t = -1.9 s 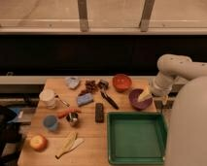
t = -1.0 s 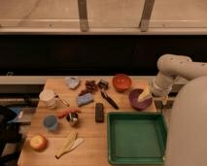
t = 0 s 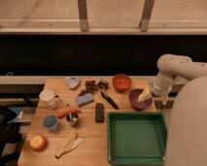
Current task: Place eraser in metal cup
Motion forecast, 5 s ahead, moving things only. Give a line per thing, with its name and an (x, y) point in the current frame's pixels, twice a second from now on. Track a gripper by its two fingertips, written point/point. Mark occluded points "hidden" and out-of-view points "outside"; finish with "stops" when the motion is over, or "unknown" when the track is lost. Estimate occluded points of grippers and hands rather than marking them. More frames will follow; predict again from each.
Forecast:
robot's right gripper: (142, 100)/(165, 103) (142, 101)/(165, 103) (127, 102)/(148, 98) (113, 108)/(131, 101) (100, 109)/(119, 101) (98, 110)/(117, 102) (89, 113)/(106, 103) (90, 115)/(107, 106) (93, 115)/(110, 107) (92, 114)/(109, 107) (91, 115)/(108, 107)

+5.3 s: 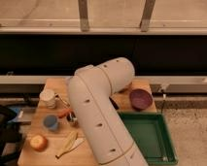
black rectangular eraser: hidden hidden hidden (96, 106) (92, 104) (87, 103) (83, 103) (80, 104) (77, 105) (74, 108) (71, 111)
robot's right gripper: (91, 116)/(107, 107) (97, 113)/(103, 109) (98, 105)/(99, 104) (97, 100)/(98, 100) (92, 97)/(93, 97) (86, 96)/(87, 95) (79, 97)/(80, 96) (79, 97)/(80, 96) (70, 98)/(71, 97) (63, 103)/(63, 102) (66, 104)/(67, 103)

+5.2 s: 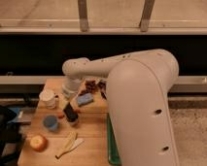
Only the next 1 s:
robot's right gripper: (67, 104)/(68, 103) (68, 105)/(69, 104) (64, 111)/(72, 102)

